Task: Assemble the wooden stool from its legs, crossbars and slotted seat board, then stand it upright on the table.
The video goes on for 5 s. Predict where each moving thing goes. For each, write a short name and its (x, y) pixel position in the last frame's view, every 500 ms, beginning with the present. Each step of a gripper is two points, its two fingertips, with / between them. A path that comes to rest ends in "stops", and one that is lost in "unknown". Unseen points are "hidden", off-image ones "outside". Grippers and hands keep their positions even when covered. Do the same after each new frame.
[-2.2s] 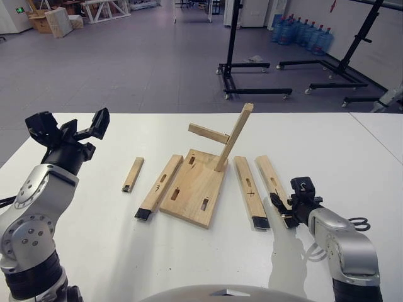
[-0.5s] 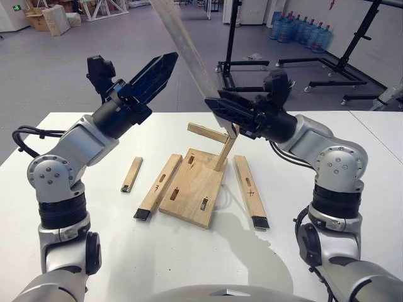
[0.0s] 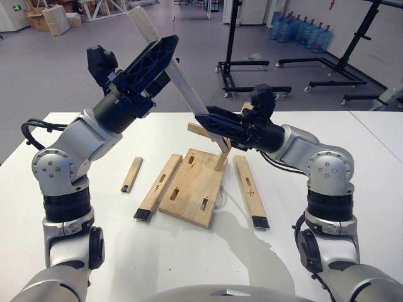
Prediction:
wooden stool leg: (180, 81) (178, 89) (179, 90) (176, 96) (161, 116) (142, 115) (141, 108) (148, 109) (152, 112) (156, 114) (161, 117)
slotted wooden seat board: (195, 188) (195, 188) (195, 188) (195, 188) (195, 188) (195, 188) (195, 188) (204, 191) (219, 195) (234, 199) (238, 200)
wooden leg marked 2: (234, 137) (234, 137) (234, 137) (234, 137) (234, 137) (234, 137) (234, 137) (238, 137) (243, 136) (248, 136) (250, 136)
short wooden crossbar: (209, 133) (209, 133) (209, 133) (209, 133) (209, 133) (209, 133) (209, 133) (212, 135) (218, 138) (224, 142) (226, 142)
wooden leg marked 4: (251, 192) (251, 192) (251, 192) (251, 192) (251, 192) (251, 192) (251, 192) (254, 191) (259, 190) (263, 190) (266, 190)
left gripper: (178, 36)/(177, 60) (181, 45)/(183, 70) (181, 51)/(182, 68) (180, 63)/(178, 74) (171, 99)/(162, 99) (157, 108)/(146, 105) (158, 101)/(145, 98) (164, 100)/(151, 96) (166, 100)/(154, 97) (169, 101)/(157, 98) (169, 99)/(161, 99)
right gripper: (195, 116)/(207, 107) (194, 124)/(205, 114) (194, 125)/(205, 115) (200, 130)/(209, 119) (231, 152)/(236, 131) (206, 180)/(215, 149) (179, 199)/(189, 166) (192, 209)/(197, 175) (218, 217)/(216, 183) (244, 225)/(236, 190) (243, 200)/(241, 165)

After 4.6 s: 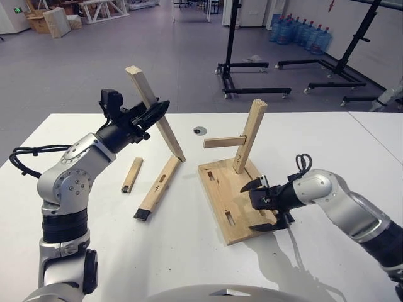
wooden stool leg: (157, 115) (162, 118) (182, 125) (188, 138) (191, 141) (193, 142) stops
left gripper: (169, 101)/(158, 98) (169, 98)/(161, 99) (188, 109)/(183, 108) (193, 122)/(187, 121) (197, 127)/(191, 125) (200, 130)/(194, 126) (203, 133)/(198, 128) stops
right gripper: (249, 227)/(240, 191) (242, 194)/(242, 159) (234, 193)/(237, 159) (230, 196)/(232, 162) (228, 197)/(230, 163) (227, 198)/(229, 164) (226, 199)/(229, 164) (226, 199)/(228, 165) stops

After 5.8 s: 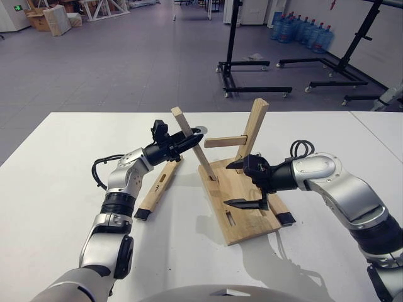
wooden stool leg: (195, 143) (193, 143) (193, 144) (197, 143) (201, 141) (204, 143) (206, 145) (207, 146) (208, 145) (208, 145) (211, 146)
slotted wooden seat board: (239, 200) (239, 200) (239, 200) (240, 199) (242, 198) (243, 201) (245, 204) (246, 205) (246, 205) (247, 204) (250, 207)
wooden leg marked 2: (251, 136) (251, 136) (251, 136) (252, 135) (253, 135) (255, 136) (257, 138) (259, 139) stops
short wooden crossbar: (226, 142) (226, 142) (226, 142) (227, 141) (228, 141) (230, 143) (232, 144) (234, 145) stops
left gripper: (204, 135)/(200, 129) (202, 134)/(197, 129) (202, 136)/(198, 129) (207, 136)/(203, 129) (212, 135)/(207, 128) (215, 138)/(210, 131) (217, 142)/(212, 133) (219, 143)/(213, 135) (219, 142)/(213, 134) (219, 141)/(213, 134) (222, 143)/(216, 135)
right gripper: (224, 202)/(225, 167) (224, 202)/(225, 167) (223, 202)/(225, 168) (222, 203)/(224, 168) (222, 203)/(224, 168) (221, 202)/(223, 168) (220, 202)/(223, 168) (219, 186)/(225, 151) (218, 147)/(231, 112) (216, 108)/(237, 72) (218, 113)/(238, 78)

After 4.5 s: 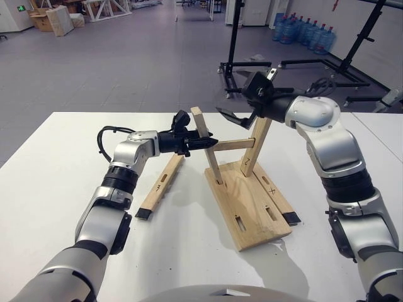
wooden stool leg: (208, 145) (211, 146) (214, 147) (217, 148) (217, 148) (218, 148) (225, 152) (226, 154) (222, 150) (218, 146) (217, 145)
slotted wooden seat board: (247, 204) (250, 207) (252, 209) (254, 210) (254, 210) (254, 210) (260, 215) (260, 215) (256, 207) (252, 200) (250, 197)
wooden leg marked 2: (259, 138) (262, 140) (265, 141) (267, 142) (267, 143) (268, 143) (275, 146) (276, 147) (271, 142) (266, 137) (264, 135)
short wooden crossbar: (234, 145) (237, 146) (239, 147) (242, 148) (242, 148) (242, 149) (249, 153) (251, 154) (246, 150) (242, 146) (240, 144)
left gripper: (219, 141)/(213, 134) (222, 143)/(216, 135) (226, 144)/(220, 137) (229, 145)/(222, 138) (229, 146)/(223, 138) (230, 147)/(224, 138) (238, 150)/(232, 142) (238, 154)/(232, 145) (234, 151)/(228, 142) (230, 147)/(224, 138) (228, 146)/(222, 137)
right gripper: (216, 108)/(237, 72) (218, 113)/(238, 78) (221, 119)/(239, 85) (224, 124)/(240, 91) (227, 129)/(243, 98) (231, 135)/(246, 105) (230, 134)/(247, 104) (237, 113)/(258, 77) (238, 104)/(261, 64) (239, 94)/(264, 51) (236, 95)/(262, 56)

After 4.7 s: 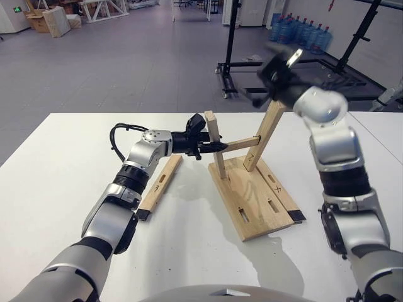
short wooden crossbar: hidden hidden hidden hidden (133, 174) (133, 174) (133, 174) (133, 174) (133, 174) (133, 161) (138, 102)
left gripper: (228, 146)/(222, 137) (228, 146)/(222, 137) (228, 147)/(222, 138) (219, 161)/(212, 150) (194, 140)/(180, 127) (133, 152)/(112, 151) (128, 166)/(105, 167) (137, 177)/(115, 176) (139, 176)/(120, 176) (136, 165)/(124, 163) (142, 109)/(129, 107)
right gripper: (240, 90)/(266, 46) (233, 99)/(259, 62) (229, 122)/(251, 91) (229, 132)/(248, 104) (227, 108)/(252, 77) (267, 92)/(293, 74) (261, 119)/(283, 101) (244, 147)/(262, 127) (241, 145)/(259, 126) (243, 142)/(261, 124) (251, 115)/(268, 102)

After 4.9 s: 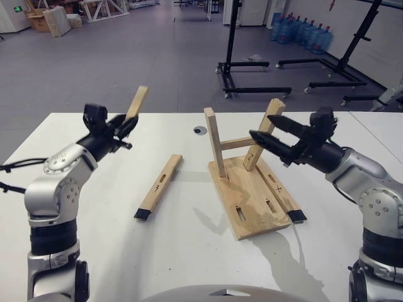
short wooden crossbar: (134, 109) (154, 73) (185, 58) (201, 55) (203, 50) (211, 59) (214, 61) (215, 60) (238, 51) (258, 75) (274, 122)
left gripper: (138, 116)/(125, 115) (157, 83)/(144, 78) (186, 70)/(173, 62) (202, 68)/(189, 58) (204, 63)/(191, 54) (210, 72)/(197, 63) (214, 73)/(201, 64) (215, 72)/(202, 63) (207, 103)/(186, 86) (185, 109)/(161, 95) (154, 97)/(130, 94)
right gripper: (249, 131)/(267, 116) (258, 50)/(273, 46) (228, 11)/(239, 32) (207, 21)/(214, 54) (210, 45)/(214, 74) (214, 22)/(219, 60) (212, 31)/(212, 43) (213, 35)/(215, 44) (240, 25)/(242, 36) (259, 52)/(262, 63) (273, 102)/(276, 112)

